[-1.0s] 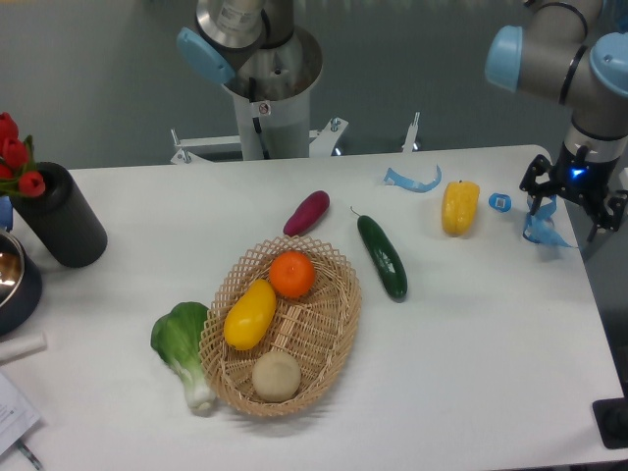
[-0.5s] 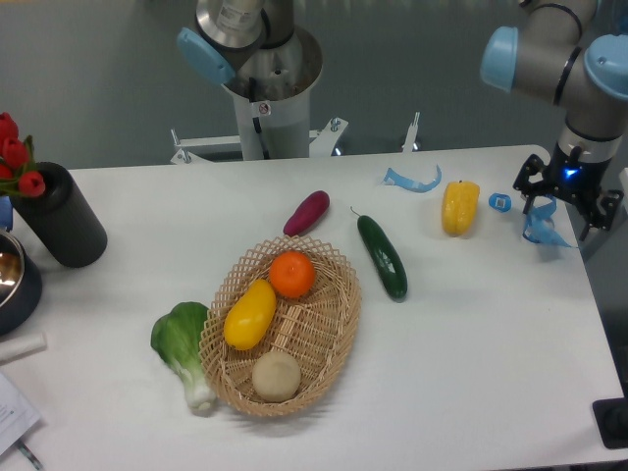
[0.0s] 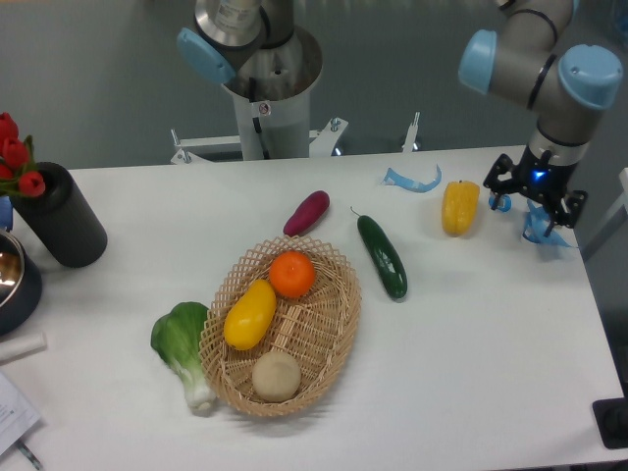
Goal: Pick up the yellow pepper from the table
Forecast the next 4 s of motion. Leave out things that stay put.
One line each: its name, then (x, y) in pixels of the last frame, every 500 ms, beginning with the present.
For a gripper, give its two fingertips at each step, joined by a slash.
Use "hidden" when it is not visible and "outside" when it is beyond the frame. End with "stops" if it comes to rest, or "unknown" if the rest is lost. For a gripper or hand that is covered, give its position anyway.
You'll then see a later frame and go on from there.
yellow pepper: (459, 207) (459, 207) (459, 207) (459, 207) (459, 207) (459, 207) (468, 209) (498, 218) (530, 230)
gripper: (545, 232)/(497, 208) (535, 222)/(485, 203) (505, 207)/(457, 194) (480, 207)/(433, 194) (483, 208)/(436, 195) (481, 207)/(435, 194) (465, 208)/(457, 206) (501, 218)/(494, 216) (539, 227)/(533, 226)

